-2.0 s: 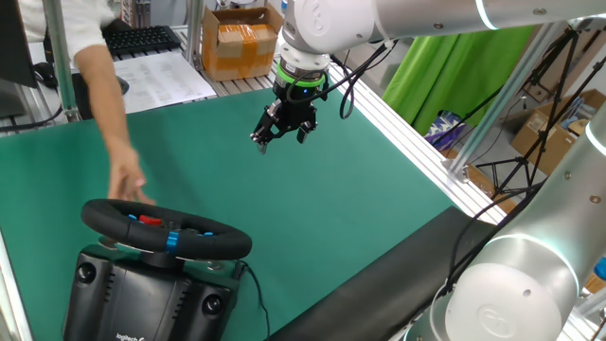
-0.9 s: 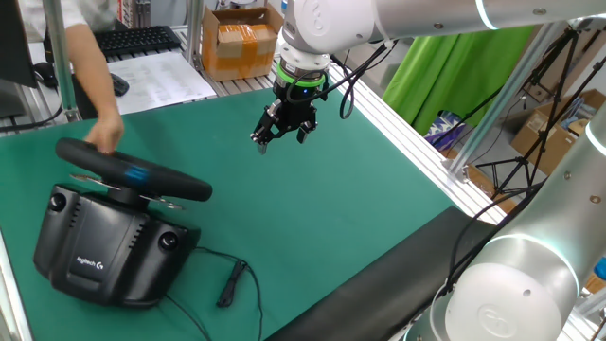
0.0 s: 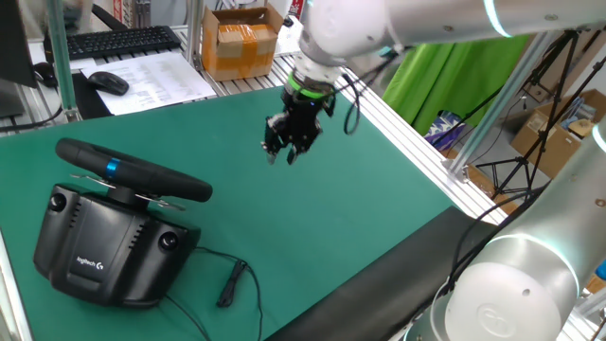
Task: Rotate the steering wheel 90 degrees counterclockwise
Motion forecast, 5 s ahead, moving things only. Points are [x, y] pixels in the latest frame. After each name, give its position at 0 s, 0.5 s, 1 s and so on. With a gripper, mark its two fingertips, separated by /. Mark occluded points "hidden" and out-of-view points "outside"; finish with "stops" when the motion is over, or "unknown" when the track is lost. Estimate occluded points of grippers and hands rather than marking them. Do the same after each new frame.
gripper: [271, 165]/[287, 166] [274, 180]/[274, 181] [270, 185]/[270, 185] [272, 191]/[272, 191] [273, 195]/[273, 195] [257, 191]/[257, 191] [250, 180]/[250, 180] [245, 179]/[245, 179] [244, 180]/[244, 180] [245, 180]/[245, 180] [241, 179]/[251, 180]

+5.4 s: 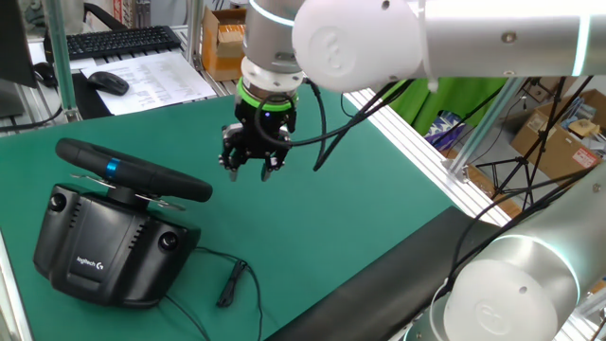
gripper: [236, 179]/[256, 179] [219, 174]/[266, 179] [210, 171]/[262, 188] [206, 175]/[253, 203] [194, 179]/[235, 215] [185, 171]/[216, 203] [180, 175]/[209, 206] [178, 178]/[202, 205] [169, 180]/[187, 205] stops

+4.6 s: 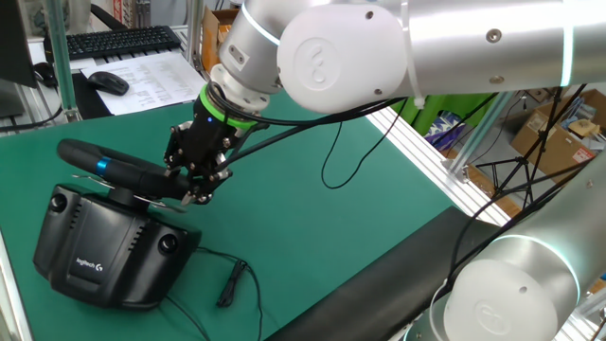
gripper: [166, 180]/[184, 204] [166, 180]/[185, 203] [166, 180]/[185, 203] [166, 180]/[185, 203] [167, 180]/[185, 203] [171, 181]/[185, 195] [170, 182]/[186, 195] [174, 175]/[190, 187] [172, 172]/[188, 186] [172, 171]/[188, 187] [169, 172]/[184, 189]

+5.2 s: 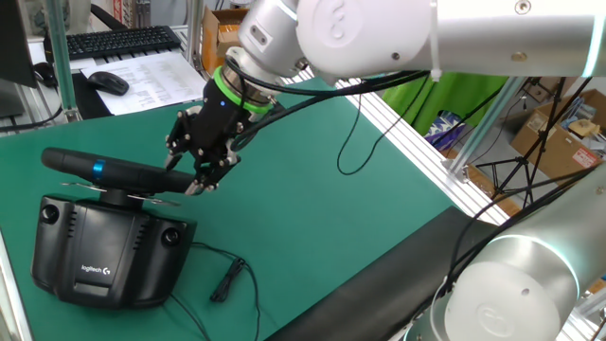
gripper: [168, 171]/[183, 190] [165, 170]/[181, 194] [170, 171]/[180, 190] [174, 174]/[181, 183] [178, 174]/[183, 179] [182, 174]/[183, 176] [180, 176]/[180, 176] [170, 175]/[182, 184] [163, 176]/[182, 189] stops

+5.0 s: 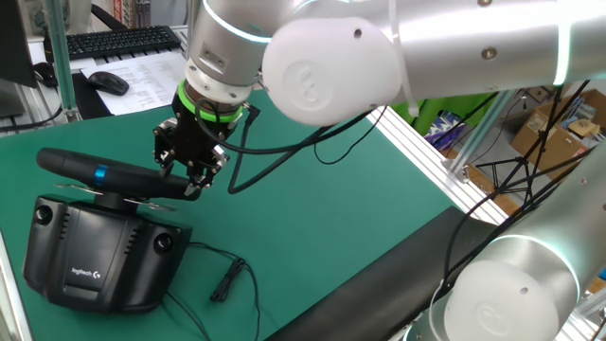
gripper: [165, 179]/[183, 191] [168, 180]/[185, 190] [178, 182]/[192, 190] [176, 182]/[189, 190] [171, 172]/[200, 190] [160, 170]/[196, 193] [161, 170]/[196, 193] [161, 170]/[196, 193] [161, 170]/[196, 193] [150, 174]/[188, 199] [147, 178]/[183, 204]

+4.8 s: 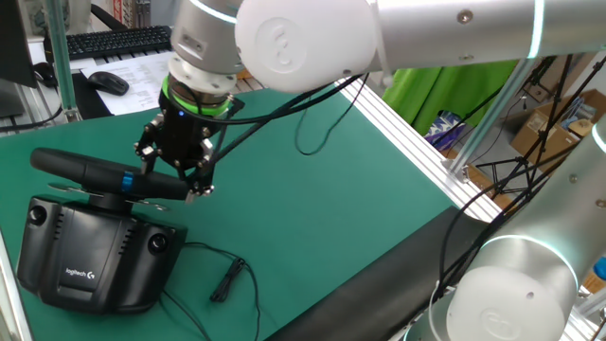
gripper: [147, 175]/[184, 201] [147, 183]/[177, 206] [156, 190]/[174, 203] [158, 190]/[177, 202] [156, 184]/[178, 199] [144, 179]/[179, 207] [144, 180]/[176, 209] [150, 188]/[170, 207] [157, 189]/[175, 202] stops

